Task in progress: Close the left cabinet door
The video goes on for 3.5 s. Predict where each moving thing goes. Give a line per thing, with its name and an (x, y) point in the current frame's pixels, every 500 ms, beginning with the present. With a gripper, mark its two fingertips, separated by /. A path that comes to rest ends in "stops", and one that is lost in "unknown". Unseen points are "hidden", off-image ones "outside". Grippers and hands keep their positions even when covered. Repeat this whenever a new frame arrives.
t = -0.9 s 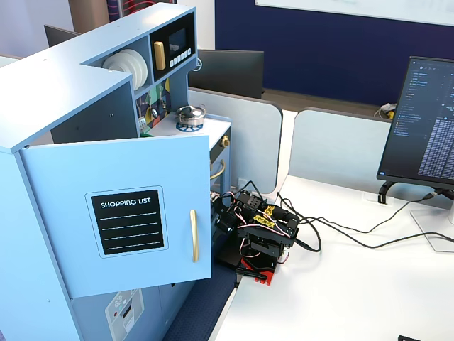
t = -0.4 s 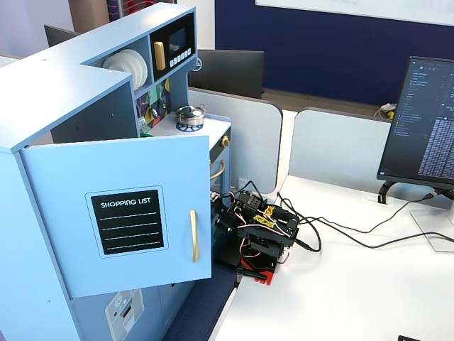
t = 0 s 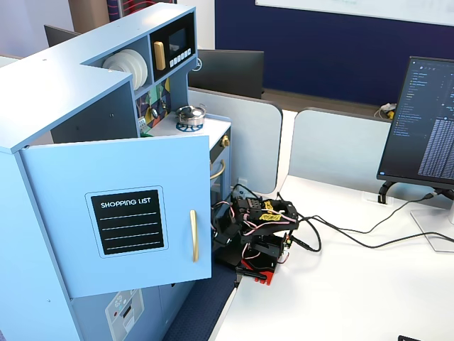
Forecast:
light blue cabinet door with shopping list: (125, 212) (125, 212) (125, 212) (125, 212) (118, 200) (110, 192) (101, 188) (93, 183)
black robot gripper: (204, 252)/(209, 258) (231, 276)/(243, 282) (245, 304)/(257, 306) (211, 312)/(221, 319) (177, 279)/(186, 288) (174, 259)/(181, 268) (191, 249)/(195, 255) (207, 239)/(210, 243)

